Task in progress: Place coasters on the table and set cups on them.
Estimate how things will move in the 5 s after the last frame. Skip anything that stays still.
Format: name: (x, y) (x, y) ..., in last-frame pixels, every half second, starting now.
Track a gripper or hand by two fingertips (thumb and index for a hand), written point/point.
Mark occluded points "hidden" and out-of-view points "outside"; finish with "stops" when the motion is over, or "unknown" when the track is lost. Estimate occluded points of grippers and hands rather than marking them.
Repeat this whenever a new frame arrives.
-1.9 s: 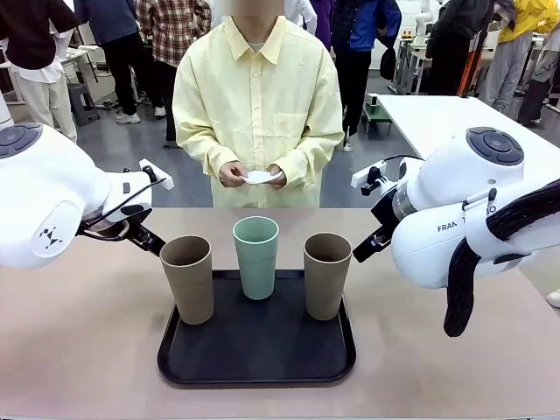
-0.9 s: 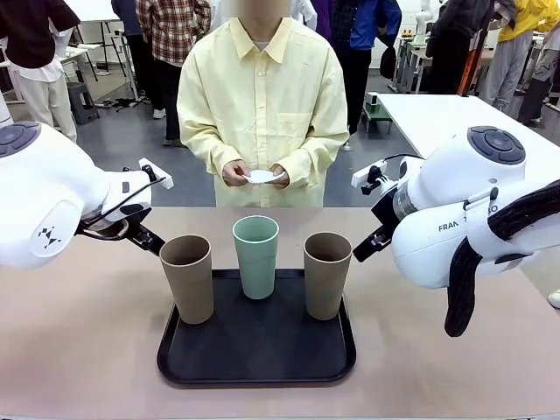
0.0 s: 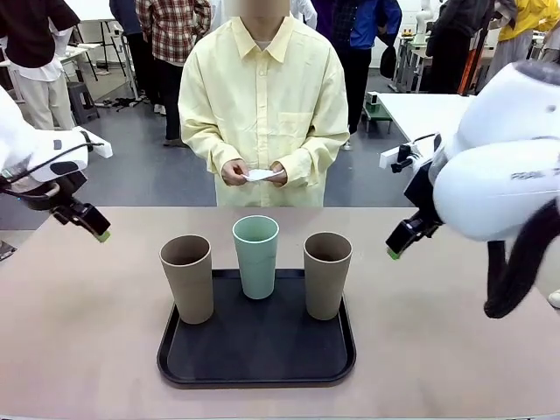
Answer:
white coaster: (258, 175) (256, 175) (255, 175) (255, 175) (255, 176) (257, 176) (259, 176) (263, 175) (264, 177) (263, 222) hidden
white coaster: (268, 174) (266, 174) (266, 174) (265, 174) (265, 175) (266, 175) (268, 175) (272, 175) (273, 166) (272, 162) (268, 162)
hand on the left: (248, 174)/(246, 178) (246, 174)/(244, 178) (246, 174)/(244, 178) (245, 174)/(243, 178) (246, 174)/(244, 179) (247, 175)/(246, 179) (249, 175)/(247, 179) (253, 174)/(251, 178) (250, 176)/(251, 181) (248, 215)/(245, 220) (246, 225)/(235, 231)
hand on the right: (272, 169)/(267, 179) (270, 169)/(265, 179) (270, 169)/(265, 179) (269, 169)/(264, 180) (269, 170)/(265, 180) (270, 170)/(265, 180) (271, 170)/(267, 181) (275, 169)/(272, 180) (278, 162)/(273, 171) (278, 158)/(272, 166) (274, 158)/(267, 166)
robot's left gripper: (103, 241)/(69, 225) (69, 263)/(32, 246) (73, 249)/(41, 244) outside/(6, 220) (17, 201)/(25, 241) (1, 198)/(10, 240) (3, 208)/(8, 250) stops
robot's right gripper: (427, 237)/(394, 256) (463, 254)/(425, 282) (469, 249)/(429, 262) (506, 220)/(490, 191) (527, 261)/(524, 230) (547, 284)/(546, 252) (552, 276)/(554, 244) stops

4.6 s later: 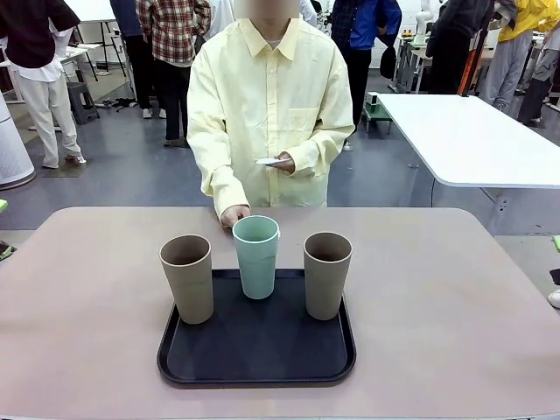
white coaster: (271, 161) (267, 162) (262, 168) (247, 171) (252, 171) (257, 171) (265, 170) (271, 169) (270, 171) (267, 173) (264, 174)
hand on the left: (248, 224)/(243, 230) (245, 225)/(233, 231) (250, 174)/(250, 184) (244, 169)/(242, 176) (248, 169)/(246, 176) (254, 170)/(252, 176) (261, 169)/(259, 176) (265, 168)/(263, 174) (264, 169)/(261, 176) (262, 171)/(258, 177) (260, 172)/(255, 178)
hand on the right: (277, 157)/(271, 165) (273, 158)/(266, 166) (267, 164)/(262, 172) (254, 166)/(248, 175) (258, 166)/(253, 175) (263, 166)/(258, 175) (270, 166)/(266, 175) (276, 165)/(271, 174) (276, 168)/(272, 176) (274, 170)/(270, 178) (272, 171)/(268, 179)
robot's left gripper: (3, 210)/(7, 251) (3, 210)/(7, 251) (3, 210)/(7, 251) (3, 210)/(7, 251) (28, 214)/(26, 237) (90, 227)/(87, 214) (108, 261)/(115, 235) (107, 259)/(114, 233) (111, 243)/(129, 213) (105, 272)/(129, 238) (115, 279)/(134, 249)

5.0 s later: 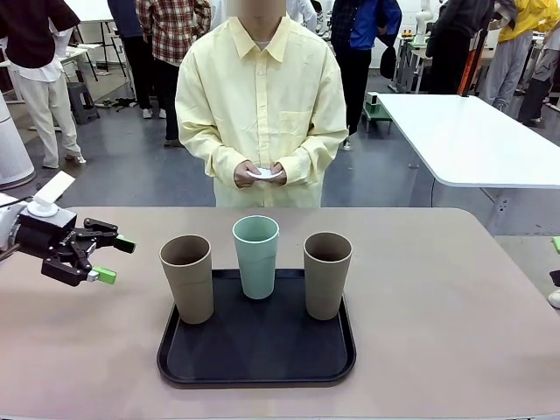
robot's left gripper: (115, 279)/(134, 249) (116, 279)/(135, 250) (125, 286)/(145, 256) (144, 285)/(161, 256) (156, 290)/(174, 261) (164, 296)/(183, 266) (172, 300)/(192, 269) (183, 305)/(204, 274) (185, 307)/(207, 276) (198, 299)/(207, 287) (190, 306)/(209, 279)

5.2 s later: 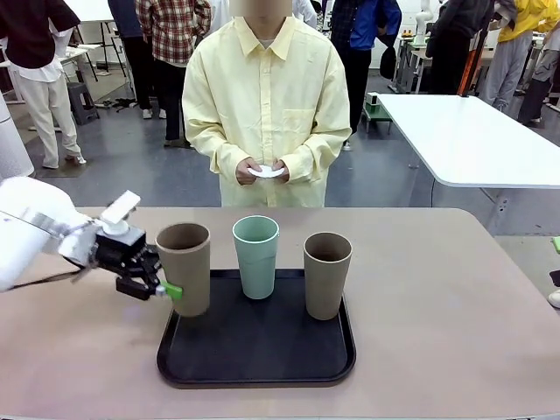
brown cup: (185, 269) (173, 235) (161, 202) (164, 157) (194, 144) (230, 159) (244, 167) (248, 170) (251, 175) (258, 183) (262, 192)
robot's left gripper: (184, 296)/(203, 269) (158, 228)/(178, 202) (158, 224)/(177, 198) (165, 186)/(181, 164) (196, 156)/(201, 143) (233, 172)/(236, 160) (251, 188)/(254, 174) (250, 187)/(253, 173) (251, 189)/(254, 176) (263, 198)/(266, 185) (263, 208)/(266, 194)

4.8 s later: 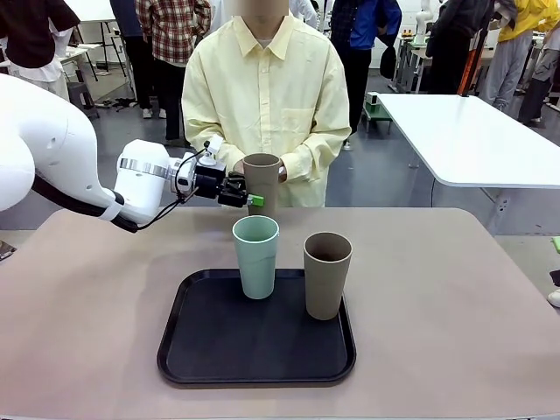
brown cup: (262, 188) (263, 199) (264, 199) (266, 199) (265, 202) (264, 204) stops
robot's left gripper: (264, 202)/(266, 189) (263, 214)/(267, 200) (266, 214)/(270, 200) (266, 214)/(270, 201) (266, 217)/(270, 204) (266, 219)/(270, 206) (264, 219)/(269, 206) (261, 223)/(267, 208) (257, 226)/(264, 210) (251, 230)/(258, 215) (227, 218)/(233, 200)

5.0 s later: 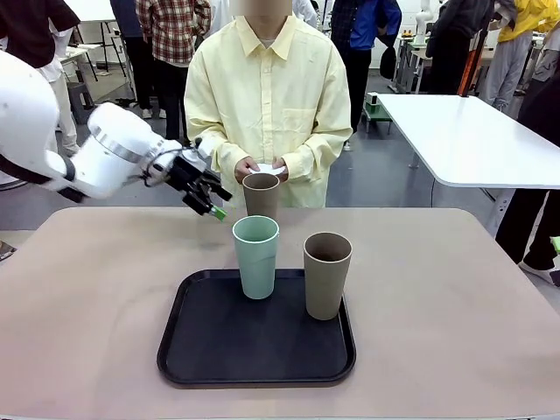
robot's left gripper: (227, 218)/(233, 200) (200, 198)/(206, 180) (205, 195)/(208, 181) (204, 196)/(207, 180) (201, 192)/(186, 175) (167, 215)/(136, 199) (148, 202)/(126, 202) (43, 196)/(41, 215) outside/(1, 232) outside/(6, 231) outside/(7, 237)

